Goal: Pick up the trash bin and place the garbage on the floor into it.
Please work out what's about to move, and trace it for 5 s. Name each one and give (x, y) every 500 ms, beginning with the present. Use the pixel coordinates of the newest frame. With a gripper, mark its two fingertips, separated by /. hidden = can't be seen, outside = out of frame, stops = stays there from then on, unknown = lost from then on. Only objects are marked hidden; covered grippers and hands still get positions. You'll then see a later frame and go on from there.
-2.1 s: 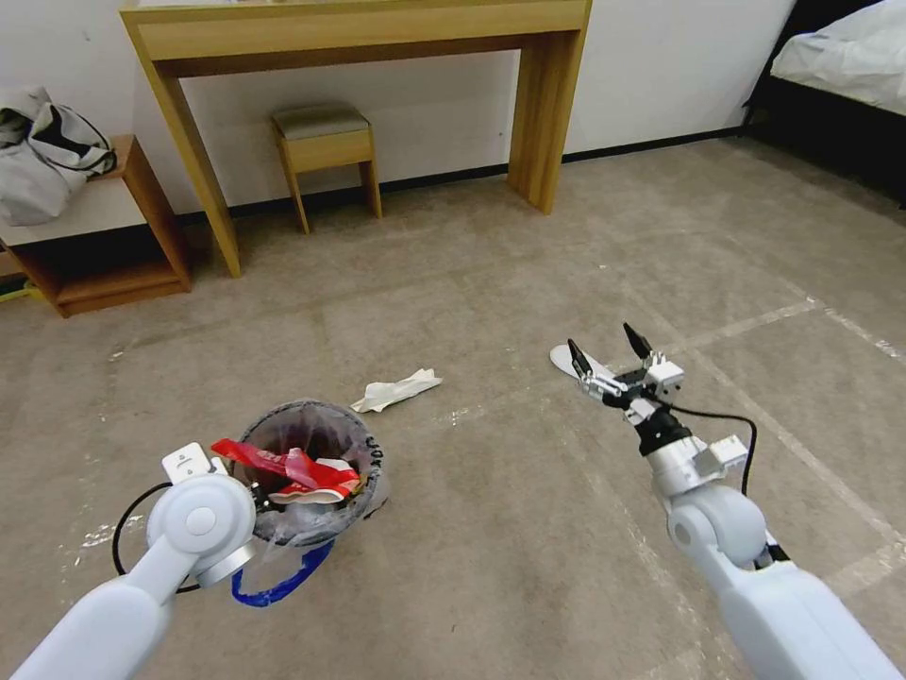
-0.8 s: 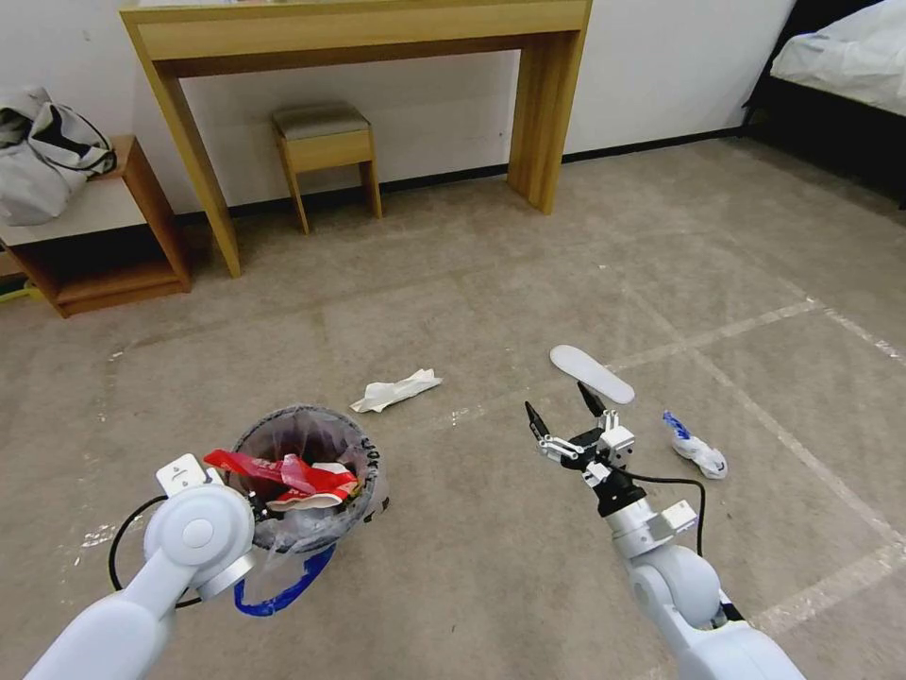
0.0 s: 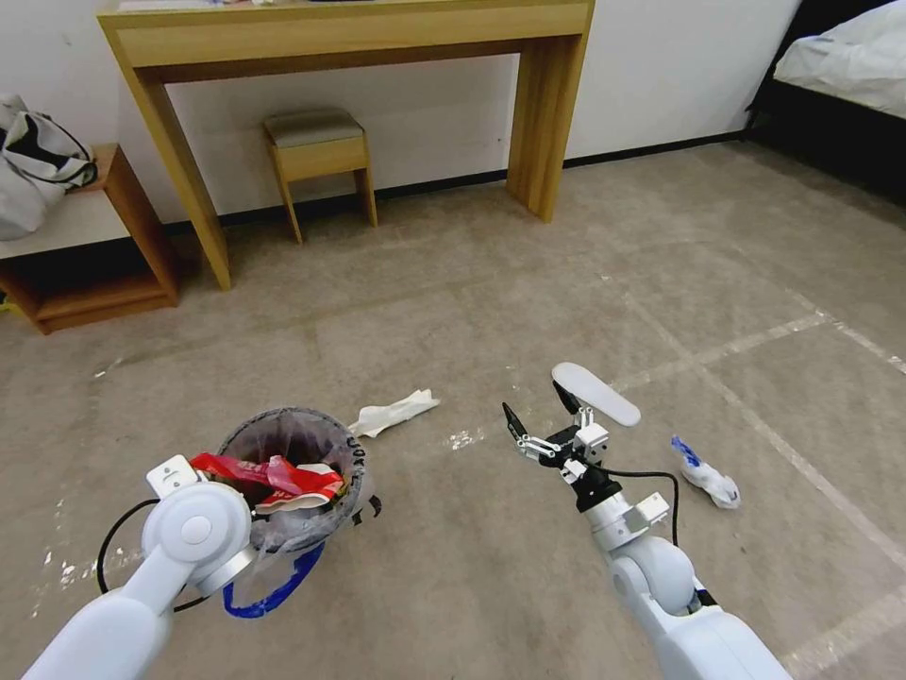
white paper tissue: (392, 414) (392, 450) (394, 455) (396, 459) (399, 459) (402, 459) (415, 458) (447, 456) (469, 456) (469, 461) (471, 475)
white slipper: (596, 394) (610, 428) (614, 433) (617, 438) (621, 439) (626, 441) (643, 449) (685, 471) (712, 486) (715, 492) (722, 507)

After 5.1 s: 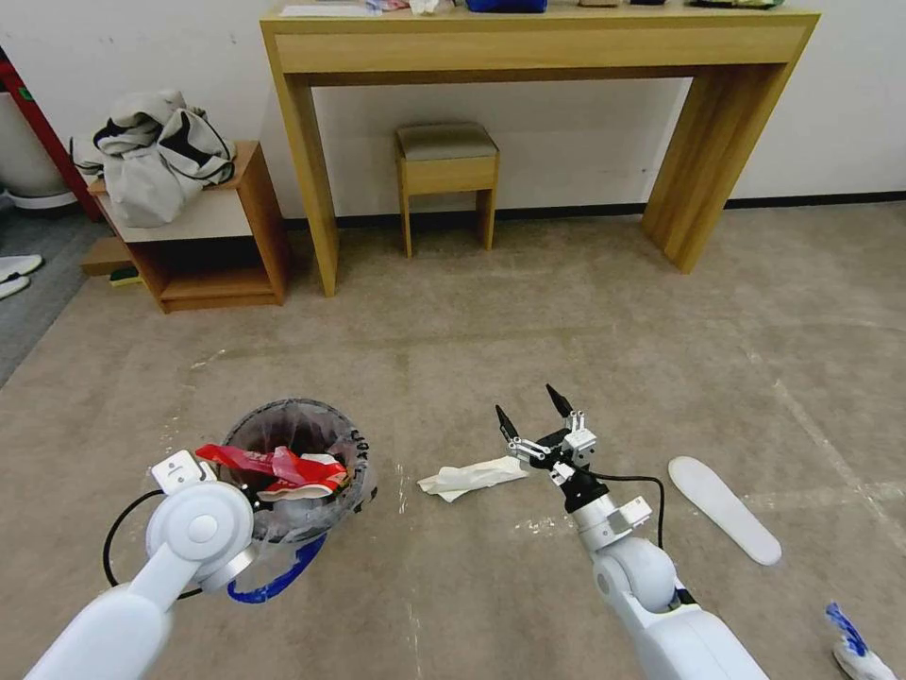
white paper tissue: (471, 477) (473, 499) (474, 524) (476, 552) stops
white slipper: (723, 510) (735, 533) (749, 561) (764, 591) stops
robot's right gripper: (551, 387)/(501, 407) (548, 391)/(498, 411) (546, 392)/(497, 412) (549, 387)/(498, 408) (564, 377)/(523, 412) (520, 432)/(514, 483) (494, 456)/(506, 506) (450, 474)/(468, 522) (444, 490)/(465, 537) (466, 503)/(488, 549) (465, 506)/(486, 553)

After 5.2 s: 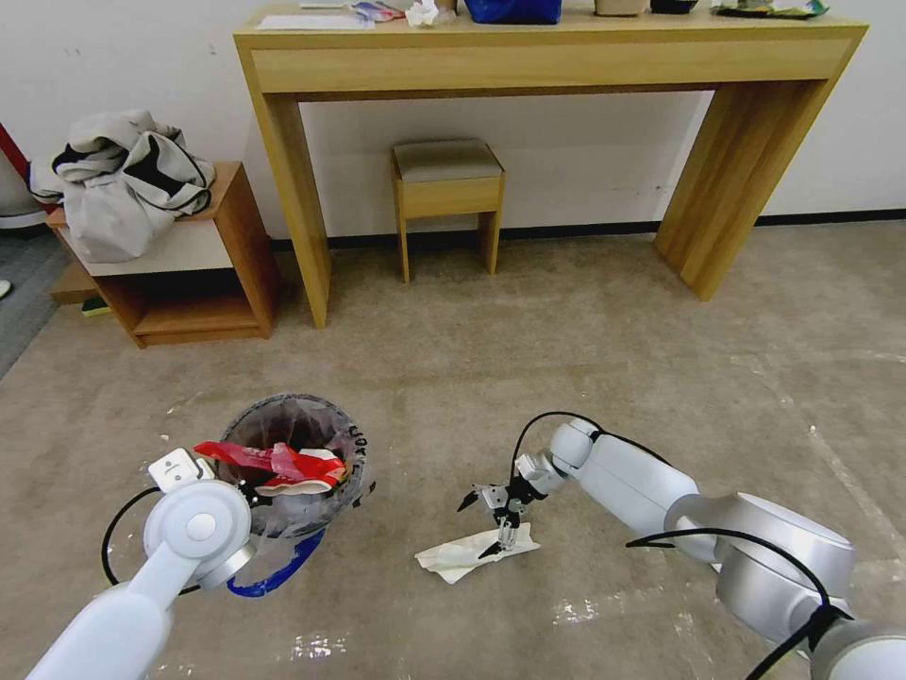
mesh trash bin with liner: (293, 470) (295, 471) (298, 472) (300, 473) (300, 471) (300, 469) (300, 467) (300, 465) (300, 465) (309, 461) (319, 459)
white paper tissue: (476, 551) (476, 551) (476, 551) (476, 551) (474, 552) (473, 552) (473, 494) (474, 421) (482, 307) (425, 207) (333, 244)
robot's left gripper: (234, 502)/(234, 501) (234, 499)/(234, 499) (237, 502)/(237, 502) (239, 505)/(240, 504) (240, 503)/(240, 503) (240, 500)/(240, 500) (242, 494)/(242, 494) (241, 494)/(241, 494) (238, 494)/(239, 494) (250, 492)/(251, 492) (262, 489)/(262, 489)
robot's right gripper: (463, 507)/(483, 554) (464, 512)/(483, 559) (469, 518)/(487, 564) (474, 529)/(489, 575) (480, 531)/(492, 577) (476, 541)/(482, 564) (469, 545)/(469, 546) (458, 460)/(458, 460) (492, 318)/(492, 318) (441, 211)/(440, 212) (327, 262)/(327, 262)

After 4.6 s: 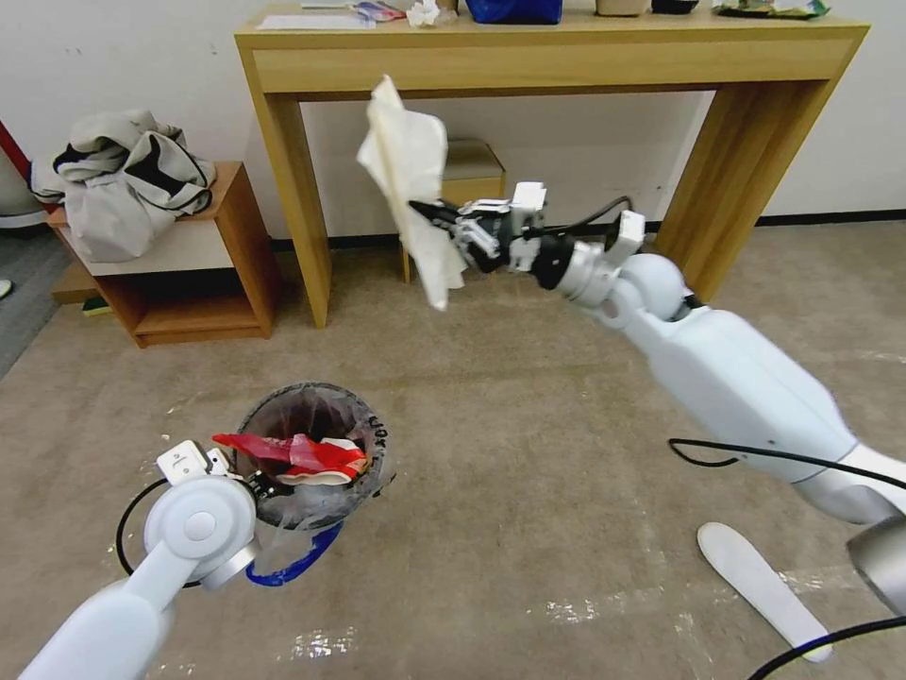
white paper tissue: (411, 188) (319, 262) (265, 347) (281, 387) (297, 400) (300, 402) (299, 402) (300, 404) (301, 406) (305, 407) (306, 411)
robot's right gripper: (415, 203)/(414, 203) (296, 285)/(296, 285) (268, 357)/(268, 358) (282, 396)/(282, 396) (295, 414)/(295, 414) (298, 412)/(297, 418) (308, 389)/(302, 428) (309, 358)/(298, 420) (336, 273)/(316, 338) (560, 218)/(523, 267) (673, 306)/(634, 345)

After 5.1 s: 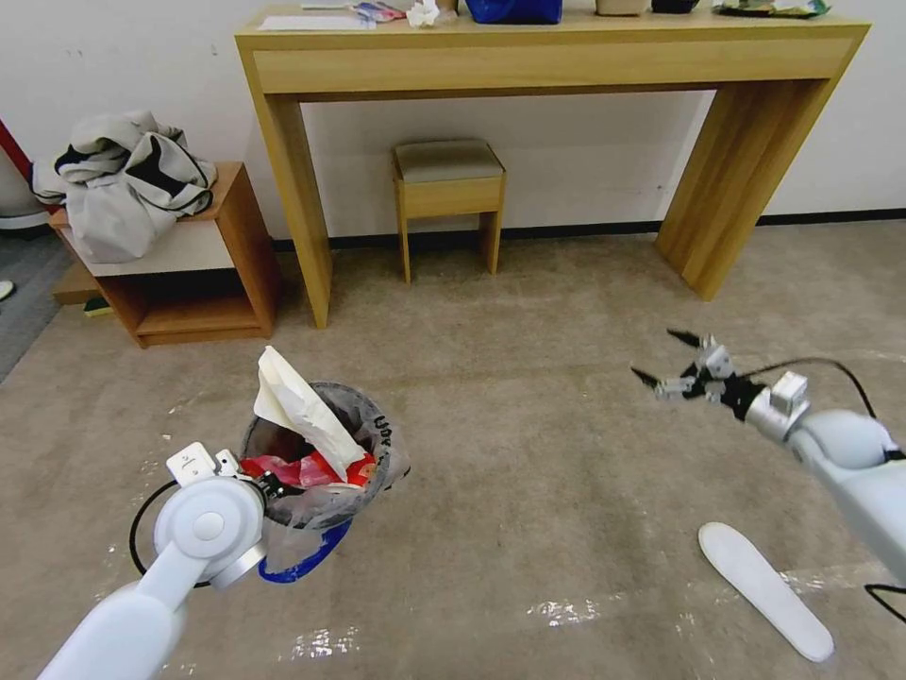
mesh trash bin with liner: (317, 459) (333, 459) (335, 461) (335, 462) (335, 464) stops
white paper tissue: (306, 412) (321, 411) (323, 414) (323, 415) (323, 417) stops
robot's left gripper: (264, 490)/(265, 490) (282, 488)/(282, 488) (281, 489)/(281, 489) (283, 492)/(283, 492) (282, 493)/(283, 493) stops
robot's right gripper: (673, 332)/(636, 369) (688, 417)/(654, 449) (765, 468)/(735, 506) (821, 491)/(799, 536) (821, 521)/(797, 563) (801, 553)/(771, 586) (821, 556)/(781, 580) (807, 560)/(765, 581) (787, 568)/(746, 586) (792, 572)/(749, 588) (798, 567)/(753, 581)

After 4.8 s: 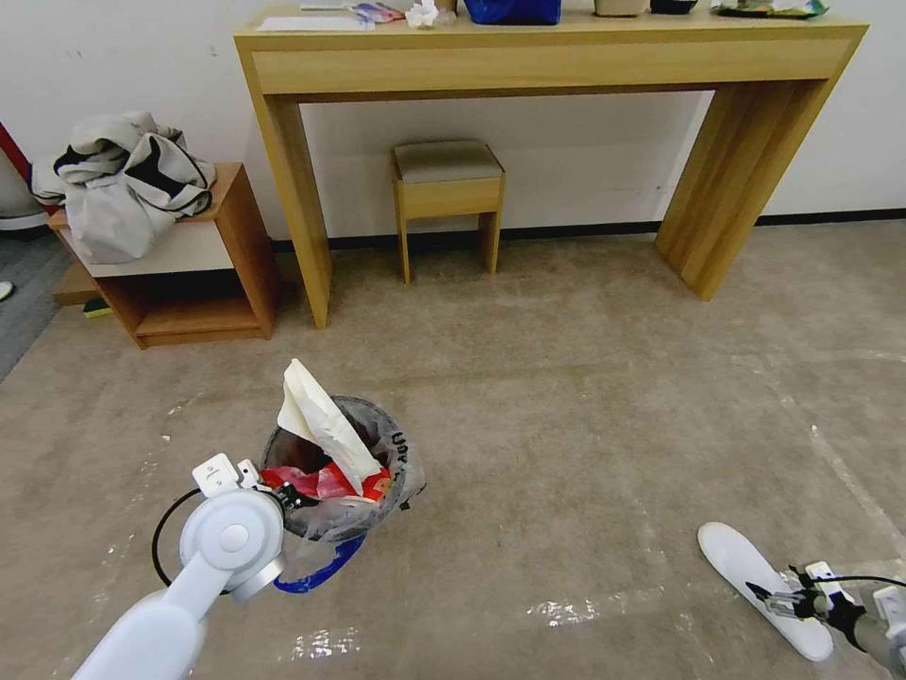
white slipper: (764, 591) (764, 591) (764, 591) (764, 591) (764, 591) (764, 590) (760, 587) (755, 582) (752, 576) (753, 575) (770, 497)
robot's right gripper: (796, 568)/(752, 583) (795, 570)/(749, 585) (784, 574)/(740, 590) (785, 576)/(740, 591) (781, 576)/(737, 591) (785, 577)/(739, 590) (780, 575)/(738, 587) (762, 574)/(731, 582) (742, 563)/(728, 567) (734, 564)/(734, 564) (732, 500)/(732, 500)

